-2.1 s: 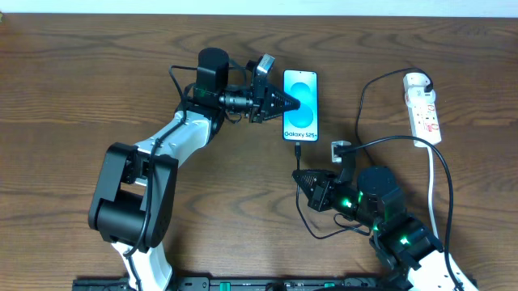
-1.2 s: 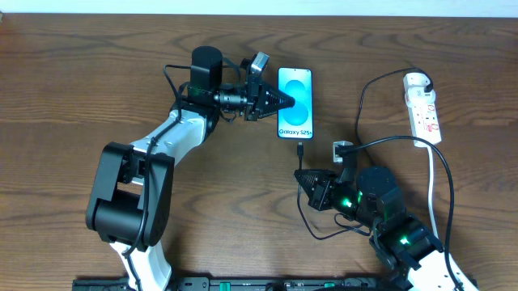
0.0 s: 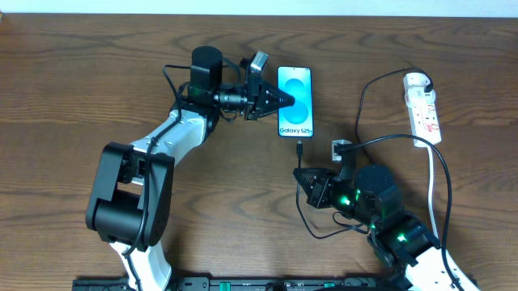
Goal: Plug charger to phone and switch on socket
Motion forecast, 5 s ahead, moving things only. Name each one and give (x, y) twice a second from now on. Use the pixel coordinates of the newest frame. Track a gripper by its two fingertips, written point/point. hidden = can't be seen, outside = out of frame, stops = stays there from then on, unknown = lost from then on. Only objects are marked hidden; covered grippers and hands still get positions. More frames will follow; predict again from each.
robot's right gripper: (295, 171)/(295, 171) (293, 169)/(293, 169) (290, 171)/(290, 171) (294, 176)/(294, 176) (297, 172)/(297, 172) (295, 168)/(295, 168) (294, 168)/(294, 168) (295, 167)/(295, 167) (296, 161)/(297, 161) (317, 164)/(337, 162) (288, 164)/(312, 164)

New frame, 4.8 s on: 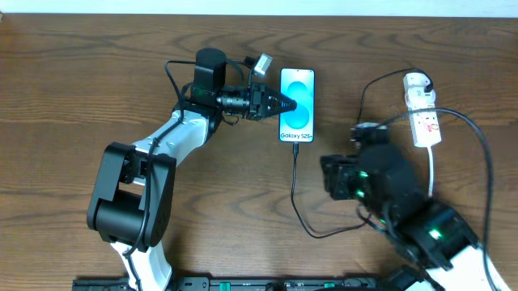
Galaxy smartphone with blue screen: (297, 105) (297, 106) (293, 103) (314, 107) (330, 113) (320, 121) (310, 126) (308, 128) (308, 129) (311, 129) (313, 129)
robot's left gripper: (296, 107)/(296, 106) (296, 107)/(296, 106) (293, 104)/(293, 104) (303, 103)/(303, 102) (332, 103)/(333, 103) (309, 123)/(310, 123) (308, 129)/(311, 128) (306, 130)/(312, 128) (301, 132)/(312, 128) (302, 132)/(315, 130) (304, 131)/(318, 131)
robot's right gripper: (322, 159)/(344, 158) (287, 157)/(298, 157) (289, 151)/(289, 151) (318, 148)/(353, 149) (408, 163)/(449, 177) (409, 165)/(451, 178) (408, 169)/(451, 182) stops

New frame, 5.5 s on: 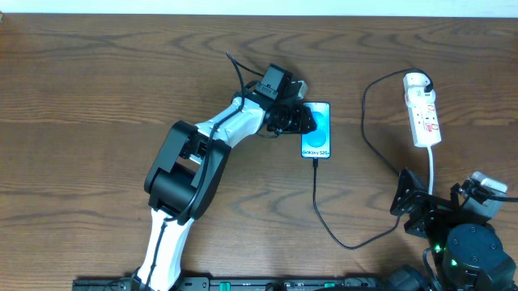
robot's left gripper: (300, 128)/(316, 129) (238, 123)/(260, 117) (158, 141)/(190, 137) (112, 172)/(157, 159) (114, 194)/(158, 180) (115, 209)/(159, 195) (115, 209)/(160, 195) (115, 209)/(159, 195) (113, 211)/(158, 197) (109, 213)/(155, 199) (109, 214)/(154, 200)
robot's right gripper: (406, 170)/(452, 185) (410, 172)/(443, 182) (383, 159)/(387, 160) (412, 164)/(412, 164) (447, 112)/(447, 112) (436, 103)/(436, 103) (436, 101)/(436, 101) (431, 106)/(431, 106) (430, 106)/(430, 106) (428, 109)/(428, 109) (482, 60)/(482, 60)

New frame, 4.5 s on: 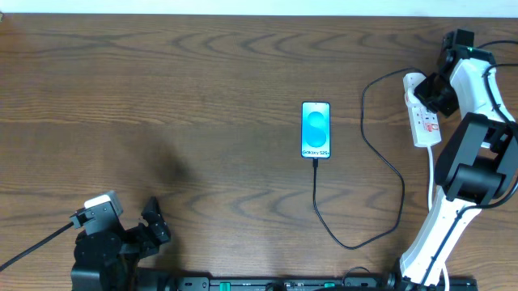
robot's left gripper: (109, 213)/(155, 199) (109, 214)/(155, 200) (102, 219)/(147, 204) (94, 232)/(139, 214) (96, 237)/(141, 219) (86, 202)/(132, 186) (121, 169)/(160, 159) (127, 169)/(167, 162) stops
robot's right gripper: (428, 108)/(428, 108) (470, 68)/(470, 68) outside outside outside outside outside outside outside outside outside

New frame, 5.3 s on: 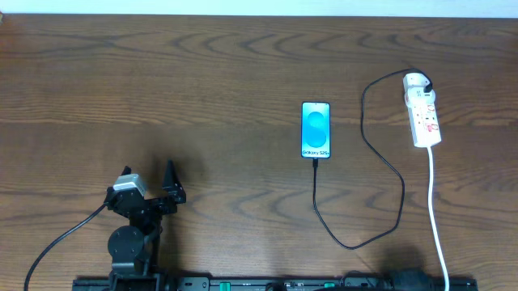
robot's right gripper: outside (482, 208)/outside (390, 158)/(430, 160) (391, 157)/(431, 161) (398, 157)/(436, 167) (392, 163)/(434, 169) (392, 163)/(434, 169) (392, 163)/(434, 168) (392, 163)/(434, 168) (392, 163)/(434, 168) (382, 165)/(428, 165)

